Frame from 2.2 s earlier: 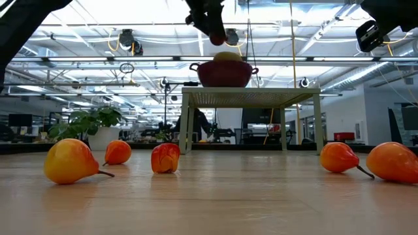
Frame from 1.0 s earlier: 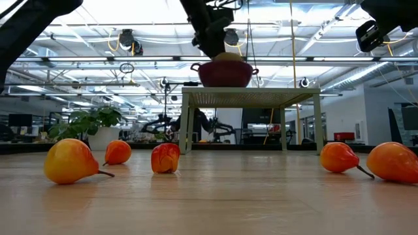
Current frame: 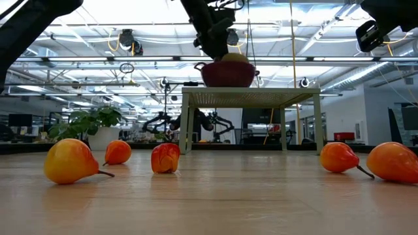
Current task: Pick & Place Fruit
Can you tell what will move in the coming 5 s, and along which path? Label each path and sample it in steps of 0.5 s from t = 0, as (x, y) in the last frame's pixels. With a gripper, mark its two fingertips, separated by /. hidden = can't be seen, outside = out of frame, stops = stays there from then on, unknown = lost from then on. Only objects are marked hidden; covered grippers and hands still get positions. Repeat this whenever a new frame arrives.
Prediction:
robot's left gripper: (222, 63)/(228, 62) (217, 59)/(225, 58) (213, 40)/(221, 38) (199, 24)/(209, 14) (169, 15)/(187, 1) (139, 26)/(164, 12) (105, 79)/(133, 77) (95, 122)/(123, 125) (96, 149)/(126, 151) (101, 155)/(130, 157) (97, 161)/(126, 164)

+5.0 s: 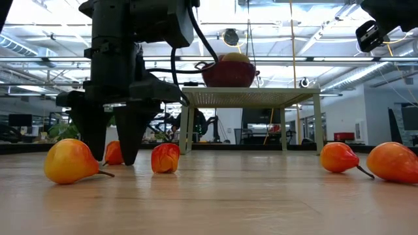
small red-orange pear: (117, 153) (119, 147) (134, 121) (191, 32) (206, 0) (218, 3) (233, 14) (243, 31) (245, 41) (243, 47) hidden
robot's left gripper: (97, 161)/(126, 164) (101, 162)/(118, 164) (128, 139)/(136, 138) (194, 35)/(201, 30) outside (221, 8)/(225, 4) (235, 17)/(239, 14) (249, 34)/(253, 32) (246, 43)/(251, 42) (245, 48)/(250, 47) (244, 48)/(252, 46)

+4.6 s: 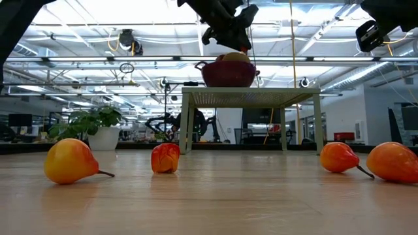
robot's left gripper: (245, 48)/(250, 46) (244, 48)/(252, 46) (243, 48)/(252, 46) (242, 43)/(251, 41) outside outside outside outside outside (60, 63)/(89, 40) (51, 114)/(65, 113)

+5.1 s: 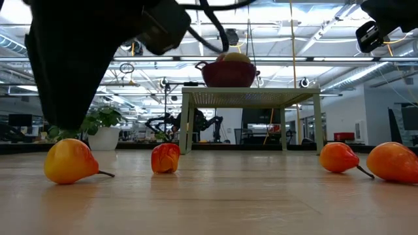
yellow-orange pear: (71, 161) (71, 161) (71, 161) (71, 161) (74, 152) (89, 109) (152, 39) (196, 25) (207, 46) (210, 52) (211, 54)
robot's left gripper: (49, 124)/(59, 127) (51, 160)/(61, 172) (56, 167)/(67, 180) (48, 168)/(54, 179) (61, 168)/(66, 174) (64, 135)/(68, 136) (162, 40)/(170, 34) (202, 27)/(208, 23) (208, 50)/(213, 46) (213, 55)/(218, 52) (213, 56)/(217, 51)

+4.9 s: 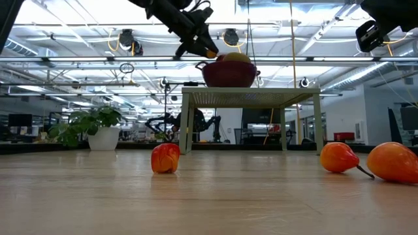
yellow-orange pear: (211, 52) (211, 59) (210, 65) (211, 65) (211, 65) hidden hidden hidden hidden hidden hidden
robot's left gripper: (214, 56)/(218, 51) (211, 60)/(214, 55) (212, 68)/(215, 62) (213, 68)/(216, 62) (212, 68)/(216, 61) (212, 69)/(217, 60) (212, 68)/(218, 59) (202, 50)/(207, 41) (212, 12)/(212, 12) outside outside

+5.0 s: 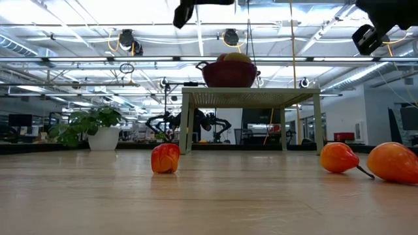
robot's left gripper: outside (203, 16)/(203, 15) (156, 29)/(156, 29) (117, 27)/(117, 27) (108, 29)/(108, 28) stops
robot's right gripper: (359, 3)/(358, 4) (350, 3)/(349, 3) (331, 3)/(331, 3) (321, 23)/(320, 23) (326, 33)/(323, 37) (359, 30)/(337, 55) (349, 34)/(331, 62) (345, 29)/(327, 67) (324, 57)/(339, 100) (298, 81)/(335, 113) (307, 129)/(347, 150)

